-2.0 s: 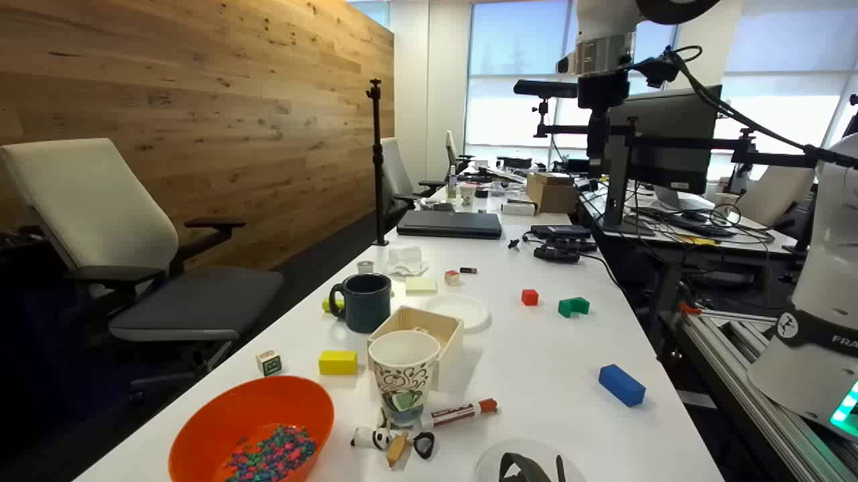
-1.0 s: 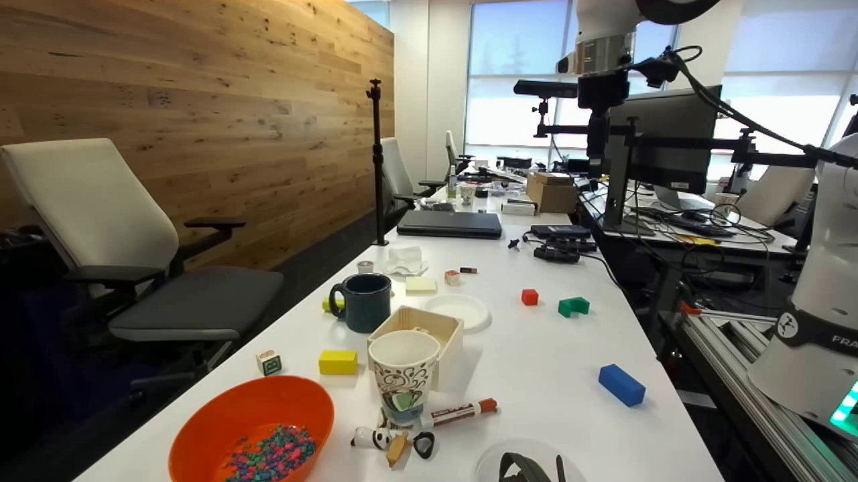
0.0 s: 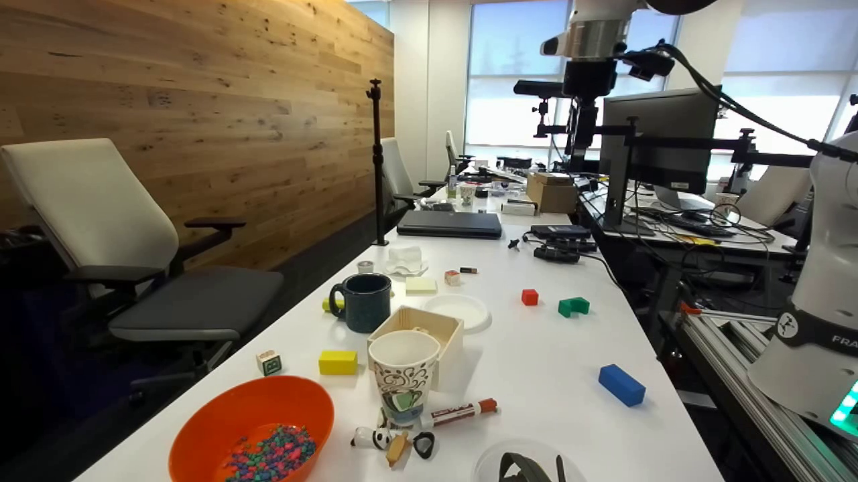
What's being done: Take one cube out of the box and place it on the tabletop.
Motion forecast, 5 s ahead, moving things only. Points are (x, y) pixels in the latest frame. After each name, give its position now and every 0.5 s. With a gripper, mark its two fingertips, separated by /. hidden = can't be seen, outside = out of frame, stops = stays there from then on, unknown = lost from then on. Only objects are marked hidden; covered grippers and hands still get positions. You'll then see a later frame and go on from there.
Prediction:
gripper: (569, 154)/(573, 168) (538, 142)/(557, 157) (529, 136)/(553, 152) (522, 146)/(537, 157) (484, 158)/(479, 166) (445, 162)/(430, 167) (441, 167)/(428, 173) (440, 196)/(428, 206) (437, 222)/(425, 235) (434, 240)/(421, 255) (433, 243)/(421, 260)

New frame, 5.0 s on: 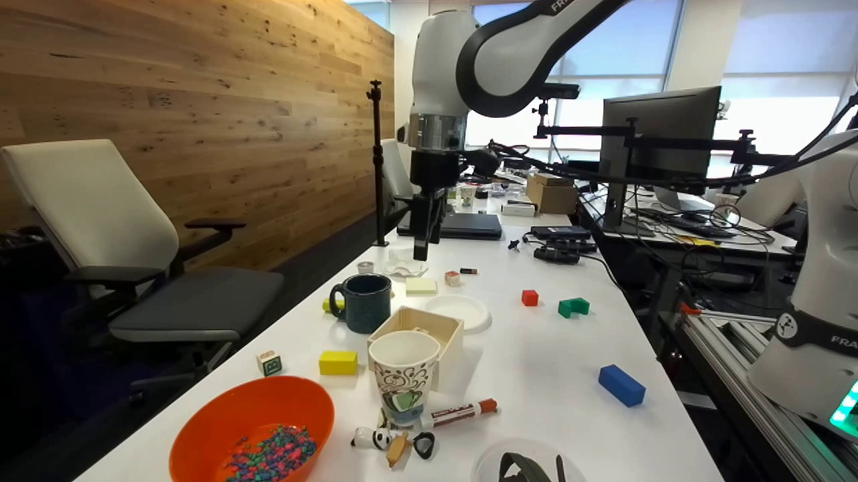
gripper: (433, 243)/(421, 260) (441, 282)/(431, 303) (437, 305)/(428, 328) (438, 312)/(431, 336) (443, 308)/(444, 332) (436, 306)/(435, 329) (432, 302)/(417, 324) (439, 303)/(415, 321) (442, 311)/(413, 328) (435, 317)/(402, 332) (447, 334)/(409, 349)

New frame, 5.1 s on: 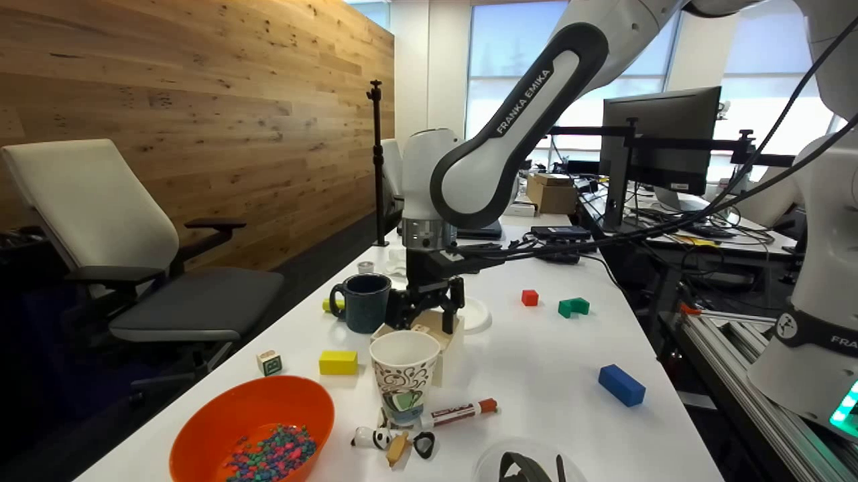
gripper: (447, 332)/(409, 347) (445, 317)/(407, 328) (447, 316)/(407, 326) (450, 326)/(411, 337) (443, 328)/(403, 338) (444, 325)/(405, 334) (445, 330)/(405, 338) (431, 337)/(407, 343) (435, 346)/(412, 353) stops

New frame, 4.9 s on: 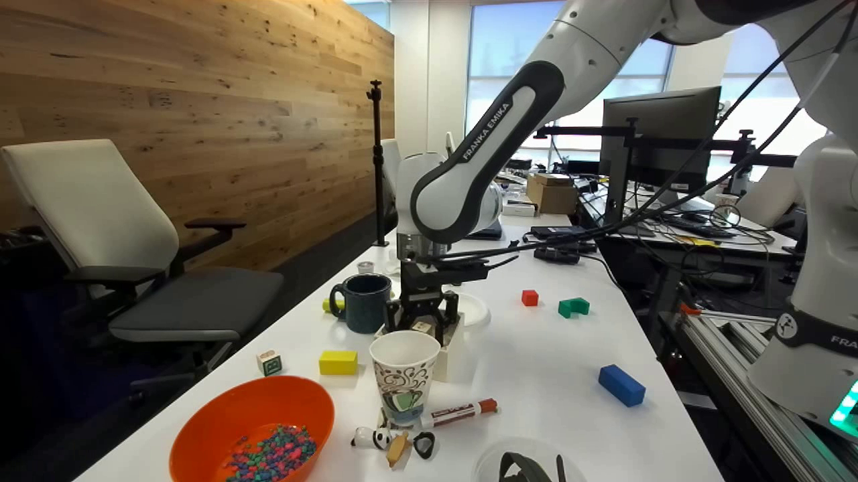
gripper: (439, 345)/(406, 352) (434, 350)/(405, 355) (423, 347)/(391, 348) (423, 342)/(392, 343) (429, 342)/(401, 342) (434, 335)/(404, 333) (429, 335)/(401, 332) (429, 337)/(402, 332) stops

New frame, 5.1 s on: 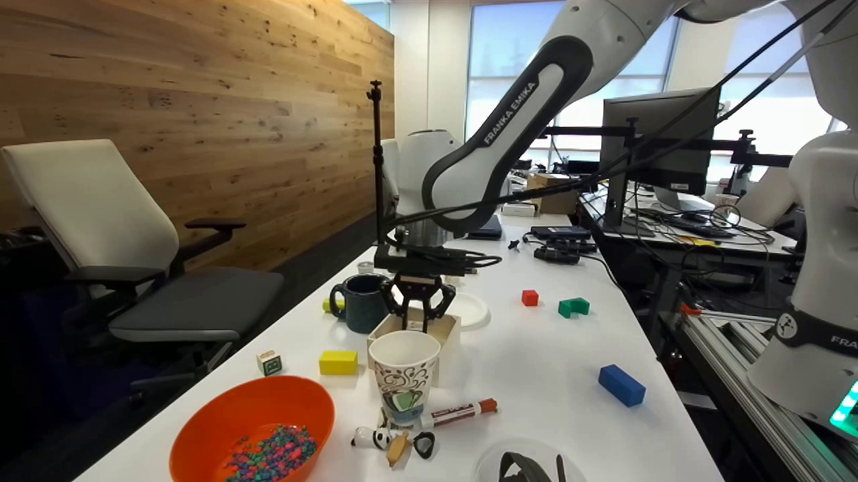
wooden alphabet cube: (414, 331) (431, 316) (458, 310) (484, 318) (495, 329) (486, 339) (476, 348) (478, 358) (479, 364) stops
gripper: (424, 335)/(407, 333) (438, 314)/(421, 314) (463, 310)/(449, 314) (486, 316)/(479, 324) (496, 326)/(493, 336) (488, 335)/(487, 345) (476, 345)/(475, 357) (477, 352)/(476, 363) (482, 358)/(481, 377) (475, 331)/(471, 360) (463, 303)/(450, 324)

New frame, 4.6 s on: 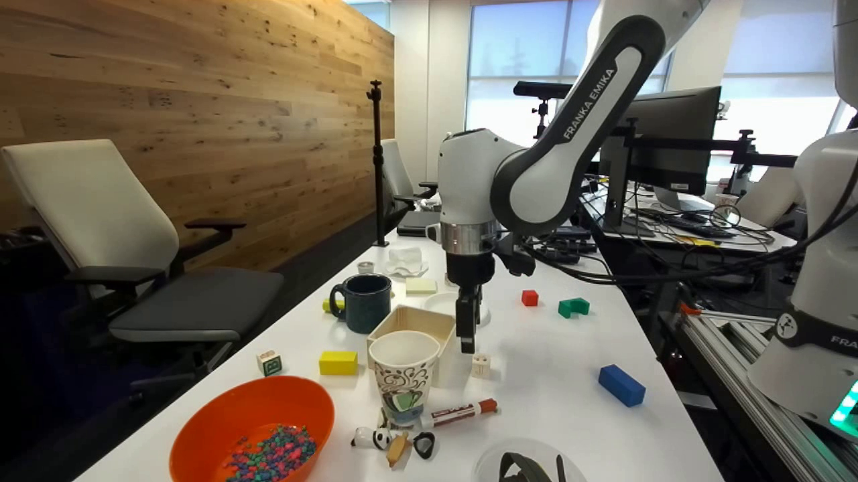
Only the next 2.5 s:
gripper: (474, 324)/(468, 351) (456, 299)/(442, 319) (444, 291)/(431, 311) (466, 295)/(457, 317) (466, 295)/(457, 317) unknown

